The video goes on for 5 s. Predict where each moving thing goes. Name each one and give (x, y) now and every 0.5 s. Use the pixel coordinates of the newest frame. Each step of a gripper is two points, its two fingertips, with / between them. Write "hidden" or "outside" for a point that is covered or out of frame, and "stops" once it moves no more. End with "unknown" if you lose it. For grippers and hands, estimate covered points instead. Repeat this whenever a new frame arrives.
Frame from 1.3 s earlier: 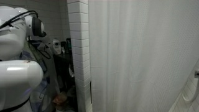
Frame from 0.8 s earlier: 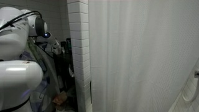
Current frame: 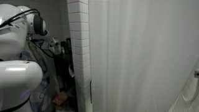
gripper: (54, 44)/(54, 44) (49, 44)/(49, 40) (45, 44)/(45, 40) (45, 43)/(45, 43) (47, 43)/(47, 43) (47, 43)/(47, 43) (54, 46)/(54, 45) (60, 47)/(60, 47) (62, 47)/(62, 46) (64, 44)/(64, 44) (61, 39)/(61, 39)

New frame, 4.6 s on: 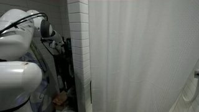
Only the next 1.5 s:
gripper: (64, 43)/(64, 43) (60, 38)/(60, 38) (56, 34)/(56, 33) (51, 31)/(51, 31)

